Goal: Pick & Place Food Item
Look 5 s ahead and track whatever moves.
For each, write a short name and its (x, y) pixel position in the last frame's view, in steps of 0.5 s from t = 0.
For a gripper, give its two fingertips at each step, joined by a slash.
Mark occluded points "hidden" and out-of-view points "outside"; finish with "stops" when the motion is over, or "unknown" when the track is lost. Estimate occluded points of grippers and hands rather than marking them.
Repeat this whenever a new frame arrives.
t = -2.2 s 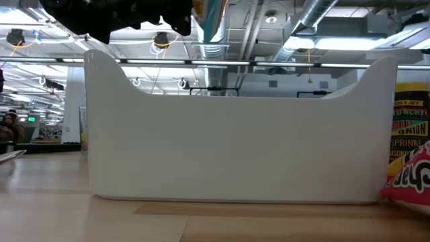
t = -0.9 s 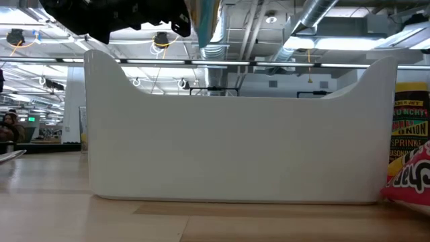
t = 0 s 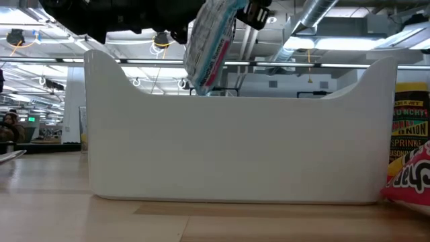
teal and white snack bag: (211, 42) (222, 55) (216, 65) (197, 66) (177, 78) (167, 88) (171, 104) hidden hidden hidden hidden
robot's left gripper: (207, 2)/(207, 2) (212, 26)/(212, 26) (205, 33)/(205, 33) (188, 34)/(188, 34) (172, 49)/(172, 49) (163, 63)/(163, 63) (166, 79)/(166, 79) (170, 88)/(170, 88) (168, 97)/(168, 97) (170, 100)/(170, 100) (170, 105)/(171, 105)
robot's right gripper: outside outside/(248, 9) outside/(251, 5) outside/(250, 7) outside/(249, 9) outside/(244, 6) outside/(244, 6) outside/(244, 6) outside/(244, 6) outside/(244, 4) outside/(244, 1)

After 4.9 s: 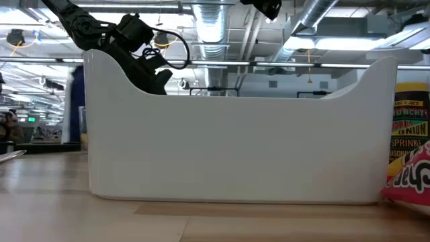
robot's left gripper: (170, 104)/(171, 104) (157, 103)/(159, 102) (167, 89)/(169, 88) (170, 70)/(170, 70) (171, 87)/(171, 87) (174, 102)/(174, 101) (165, 100)/(165, 100) (156, 109)/(156, 109) (150, 117)/(150, 117) (154, 117)/(154, 117) (160, 108)/(160, 108)
robot's right gripper: outside/(244, 1) outside/(243, 1) outside/(243, 0) outside outside outside outside (233, 4)/(231, 14) stops

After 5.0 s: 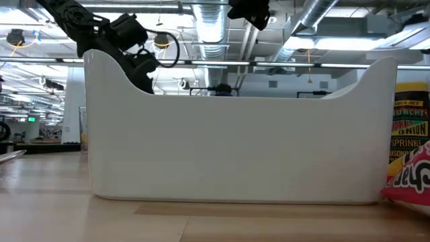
robot's left gripper: (160, 108)/(160, 108) (167, 71)/(167, 71) (163, 34)/(163, 34) (145, 7)/(145, 7) stops
robot's right gripper: (233, 5)/(231, 15) (233, 5)/(231, 15) (234, 6)/(233, 16) (254, 23)/(254, 34) (303, 54)/(304, 59) (328, 53)/(329, 58) (325, 87)/(326, 89) (314, 88)/(316, 94) (309, 95)/(310, 99) (305, 96)/(307, 100) (329, 94)/(325, 95)

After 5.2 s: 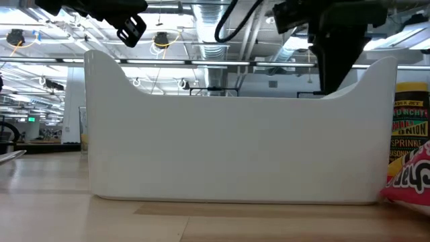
robot's right gripper: (328, 93)/(323, 91) (344, 91)/(338, 88) (329, 37)/(320, 44) outside/(327, 15) (339, 35)/(334, 52) (320, 83)/(320, 93) (316, 99)/(315, 107) (314, 100)/(313, 108) (315, 124)/(314, 127) (319, 131)/(318, 134) (295, 116)/(295, 124)

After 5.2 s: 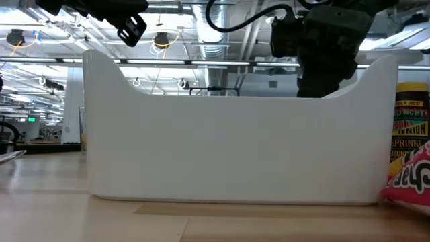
small dark green box: hidden hidden hidden hidden hidden hidden hidden hidden (276, 81) (277, 66) (278, 67)
robot's right gripper: (296, 116)/(296, 124) (293, 114)/(294, 122) (302, 126)/(302, 131) (301, 128)/(295, 130) (302, 129)/(294, 129) (300, 129)/(295, 129) (296, 127)/(292, 128) (296, 127)/(292, 128) (285, 92)/(282, 95) (281, 49)/(281, 52) (286, 62)/(286, 61)

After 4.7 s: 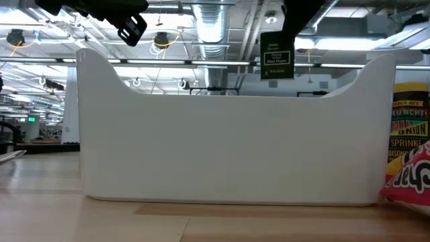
small dark green box: (277, 56) (278, 75) (279, 90) hidden hidden hidden hidden hidden hidden hidden hidden
robot's right gripper: (281, 49)/(281, 50) (284, 69)/(286, 67) (280, 90)/(283, 89) (290, 119)/(292, 117) (291, 125)/(295, 123) (289, 126)/(294, 124) (288, 125)/(294, 124) (289, 126)/(297, 123) (292, 115)/(298, 113) (294, 90)/(298, 88) (312, 70)/(312, 70)

